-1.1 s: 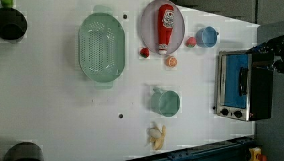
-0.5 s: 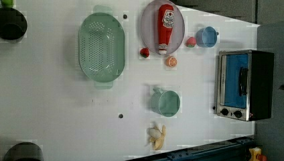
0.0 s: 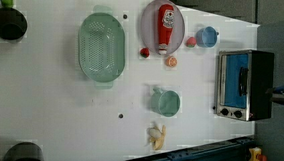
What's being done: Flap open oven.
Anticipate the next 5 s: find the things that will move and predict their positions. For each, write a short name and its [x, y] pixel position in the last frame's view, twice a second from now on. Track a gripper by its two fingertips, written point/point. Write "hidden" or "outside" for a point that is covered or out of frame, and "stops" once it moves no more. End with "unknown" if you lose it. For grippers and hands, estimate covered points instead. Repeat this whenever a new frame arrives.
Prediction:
blue toaster oven door with black handle: [234, 81] [234, 81] [234, 81] [234, 81] [234, 81] [234, 81] [234, 81] [229, 81] [223, 80] [216, 80] [213, 80]
robot gripper: [270, 99]/[266, 92] [267, 93]/[264, 90] [273, 86]/[271, 85] [266, 85]/[263, 83] [255, 84]/[252, 83] [247, 84]/[244, 82] [243, 84]/[240, 83] [233, 83]/[229, 82] [221, 82]/[218, 82] [210, 82]/[206, 81] [205, 82]/[200, 82]

